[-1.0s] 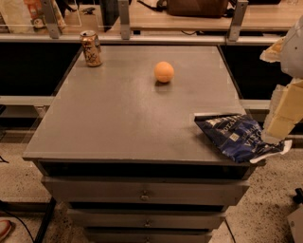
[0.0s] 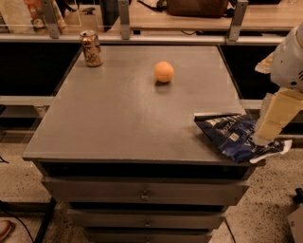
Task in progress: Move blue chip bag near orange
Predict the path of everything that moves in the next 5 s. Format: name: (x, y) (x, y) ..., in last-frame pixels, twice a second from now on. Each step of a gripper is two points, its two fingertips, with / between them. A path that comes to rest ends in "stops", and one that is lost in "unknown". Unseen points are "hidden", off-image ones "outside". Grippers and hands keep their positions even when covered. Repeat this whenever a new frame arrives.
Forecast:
blue chip bag: (240, 136) (240, 136) (240, 136) (241, 137) (238, 135) (236, 134) (234, 133) (233, 129) (232, 117) (231, 99) (231, 82)
robot gripper: (259, 142)/(256, 69) (255, 148)/(252, 83) (251, 153)/(248, 96) (248, 154)/(245, 106) (244, 146)/(239, 116) (242, 144)/(239, 122) (240, 142)/(239, 126) (239, 137)/(238, 122) (238, 122)/(237, 109) (236, 104)/(236, 93) (235, 86)/(235, 76)

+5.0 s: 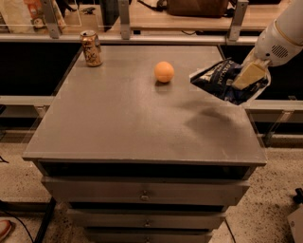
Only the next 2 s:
blue chip bag: (231, 82) (225, 75) (212, 71) (207, 74) (203, 81)
robot gripper: (235, 86)/(235, 76) (229, 81)/(229, 72) (216, 78)/(217, 70) (210, 79)/(211, 71) (204, 82)/(205, 74)

